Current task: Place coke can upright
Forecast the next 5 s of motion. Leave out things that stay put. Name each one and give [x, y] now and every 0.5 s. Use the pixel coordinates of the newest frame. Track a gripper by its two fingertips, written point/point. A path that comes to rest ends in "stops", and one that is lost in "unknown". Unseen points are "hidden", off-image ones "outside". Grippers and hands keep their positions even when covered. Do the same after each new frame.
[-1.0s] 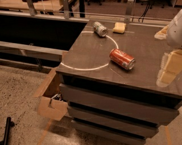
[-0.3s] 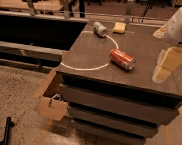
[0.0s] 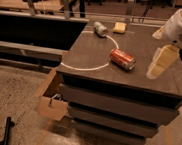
red coke can: [122, 59] [122, 59] [122, 59] [122, 59] [122, 59] [122, 59] [122, 59] [123, 59] [126, 58] [126, 55] [118, 50]
robot gripper: [150, 76]/[153, 35] [140, 70]/[153, 38] [135, 67]/[154, 39] [128, 66]/[146, 40] [119, 64]/[137, 39] [113, 63]/[131, 41] [110, 64]/[130, 44] [111, 64]/[130, 47] [113, 62]/[127, 49] [113, 58]/[123, 48] [105, 51]/[114, 42]

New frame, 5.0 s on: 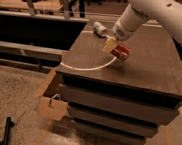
red coke can: [118, 50] [112, 44] [107, 40] [108, 42] [110, 46] [112, 51] [114, 47] [117, 44] [119, 47] [118, 49] [118, 50]
robot gripper: [105, 51]/[114, 42] [100, 45]/[109, 36] [96, 41]/[105, 31] [97, 42]/[106, 32] [99, 45]/[108, 36] [102, 48]/[112, 40] [105, 43]/[116, 36] [108, 40]/[120, 34] [110, 42]/[123, 37] [110, 44]/[123, 39] [110, 45]/[123, 40]

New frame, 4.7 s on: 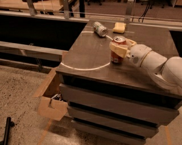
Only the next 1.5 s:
robot gripper: [110, 45]/[123, 39] [110, 46]/[124, 40] [108, 52]/[129, 41] [107, 57]/[133, 42]

